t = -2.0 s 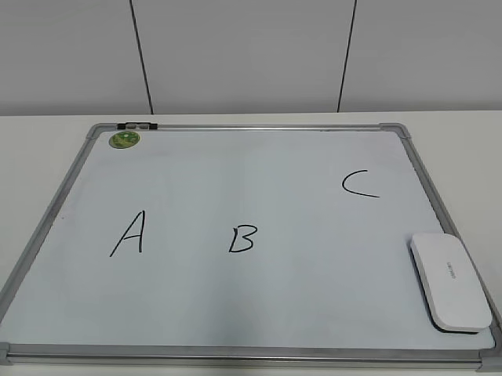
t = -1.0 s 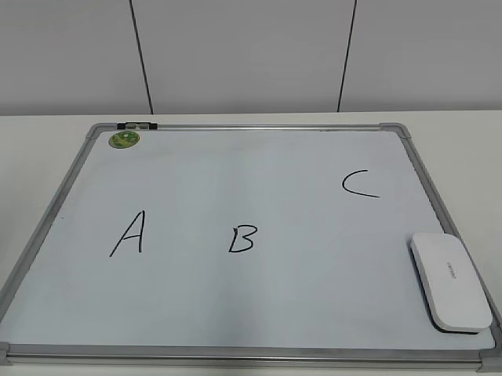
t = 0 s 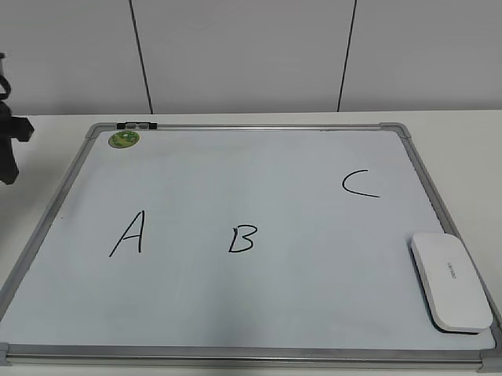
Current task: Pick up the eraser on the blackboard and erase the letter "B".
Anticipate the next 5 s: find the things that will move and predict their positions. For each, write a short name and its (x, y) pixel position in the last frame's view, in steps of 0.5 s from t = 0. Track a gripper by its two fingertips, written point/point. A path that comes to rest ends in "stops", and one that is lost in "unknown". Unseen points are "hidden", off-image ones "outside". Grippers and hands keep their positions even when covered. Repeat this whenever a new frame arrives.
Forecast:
robot's left gripper: (6, 158)/(26, 158) (35, 193)/(53, 193) (46, 200)/(63, 200) (56, 201)/(57, 201) stops
robot's right gripper: outside outside outside outside outside outside outside outside (448, 248)/(494, 249) (431, 241)/(479, 245) (435, 255)/(493, 259)

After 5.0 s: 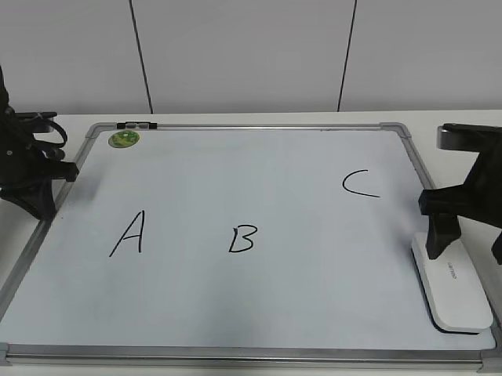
white board eraser: (450, 282) (450, 282) (450, 282) (450, 282) (450, 281) (391, 224) (314, 210) (279, 221) (264, 217) (253, 221) (241, 225)
robot's right gripper: (435, 255)/(493, 259) (410, 267)/(466, 268) (419, 266)/(474, 266) (418, 287)/(468, 286) (422, 287)/(467, 286) (381, 220)/(422, 218) (280, 211)/(314, 203) (249, 210)/(282, 204) (239, 222)/(272, 217) (226, 225)/(260, 223) (214, 228)/(249, 228)

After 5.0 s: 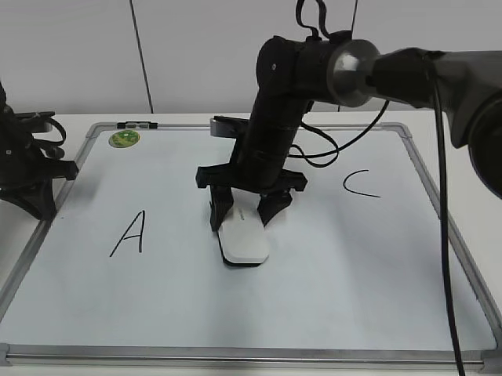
white board eraser: (241, 225) (243, 225) (257, 220) (275, 215) (279, 215) (280, 217) (266, 226) (251, 236) (236, 245) (235, 246) (240, 243)
robot's right gripper: (214, 228)/(249, 228) (220, 229)/(255, 226) (229, 228)/(263, 223) (252, 221)/(284, 212) (259, 221)/(290, 210) (256, 224)/(286, 211) (250, 229)/(279, 213) (230, 242)/(260, 224) (209, 256)/(240, 236) (215, 253)/(245, 232) (218, 251)/(248, 230)

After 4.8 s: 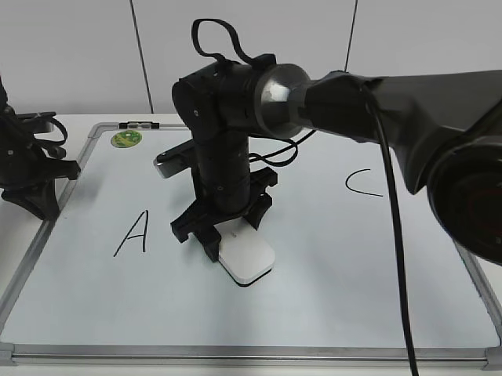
white board eraser: (235, 246) (249, 235) (271, 219) (304, 189) (420, 166) (428, 166) (437, 165) (430, 180) (426, 189) (425, 195) (424, 198)
robot's right gripper: (216, 252)/(246, 231) (230, 242)/(260, 223) (251, 228)/(280, 209) (282, 192)/(312, 178) (392, 169)/(429, 166) (412, 168)/(449, 166) (413, 168)/(450, 166) (406, 188)/(441, 186) (404, 192)/(440, 190) (403, 197)/(439, 195) (401, 197)/(441, 195)

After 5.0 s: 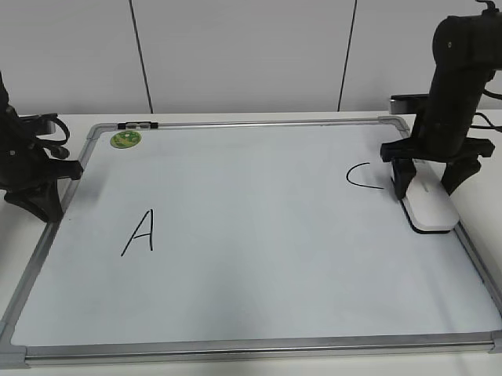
robot's left gripper: (65, 205)/(69, 204) (63, 207)/(70, 206) (29, 182)/(69, 179) outside/(21, 160) outside outside outside stops
robot's right gripper: (401, 197)/(441, 195) (402, 185)/(445, 183) (407, 150)/(450, 149) (445, 179)/(496, 180) (445, 196)/(497, 192) (500, 274)/outside (183, 87)/outside outside stops

